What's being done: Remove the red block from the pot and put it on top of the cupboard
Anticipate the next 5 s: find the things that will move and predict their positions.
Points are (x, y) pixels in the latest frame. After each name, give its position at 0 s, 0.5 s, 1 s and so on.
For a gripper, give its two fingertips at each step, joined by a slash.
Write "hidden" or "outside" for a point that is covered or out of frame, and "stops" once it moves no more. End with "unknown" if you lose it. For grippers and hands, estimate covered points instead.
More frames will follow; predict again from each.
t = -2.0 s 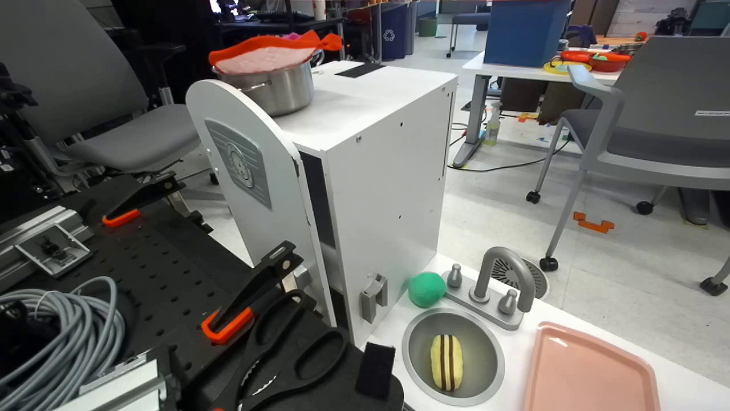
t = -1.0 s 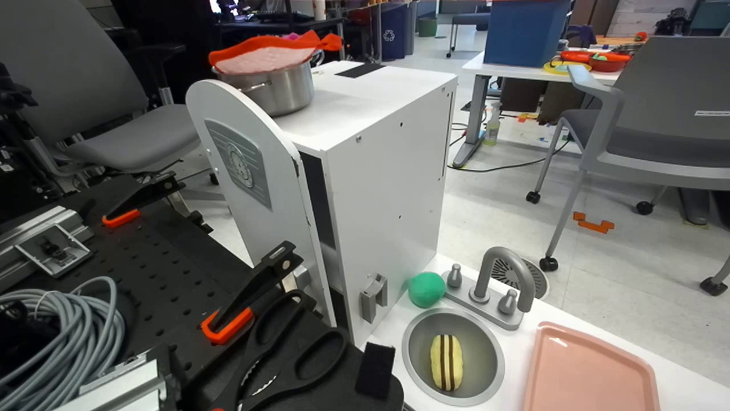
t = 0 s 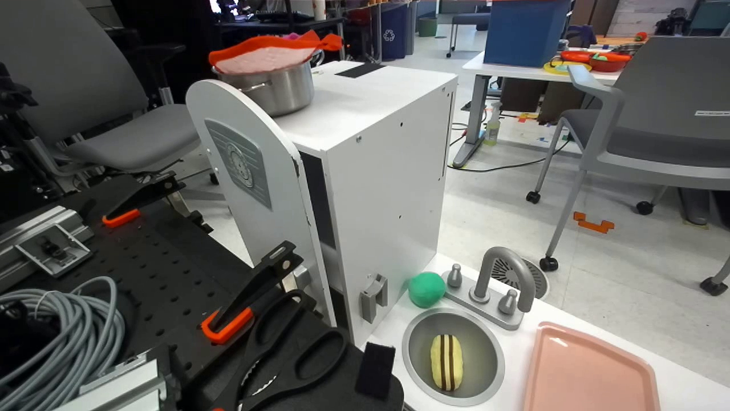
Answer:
black robot gripper: outside outside outside outside outside outside outside (244, 36)/(311, 25) (249, 53)/(304, 47) (263, 63)/(294, 59) (270, 64)/(292, 62)

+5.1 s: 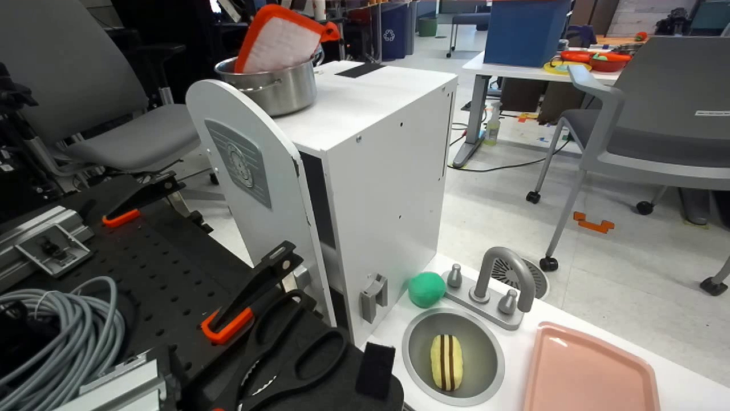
red block: hidden hidden hidden (288, 21) (324, 0) (360, 3) (383, 24) (375, 46) (373, 63) (373, 80) (380, 94)
orange and white pot holder: (278, 43) (273, 42) (273, 42) (273, 41) (273, 41) (273, 41) (273, 41) (273, 41) (273, 41) (271, 40) (266, 33)
black robot gripper: (270, 64)/(291, 63) (265, 53)/(282, 55) (265, 40)/(282, 42) (268, 14)/(284, 16) outside outside (364, 16)/(382, 16) (356, 44)/(375, 43) (353, 60)/(372, 57) (347, 62)/(378, 55) (336, 57)/(390, 40)

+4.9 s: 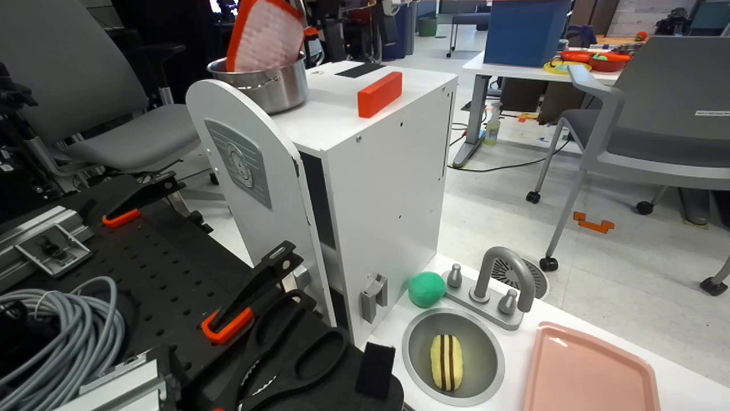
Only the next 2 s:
orange and white pot holder: (266, 34) (271, 29) (290, 38) (295, 43) (295, 43)

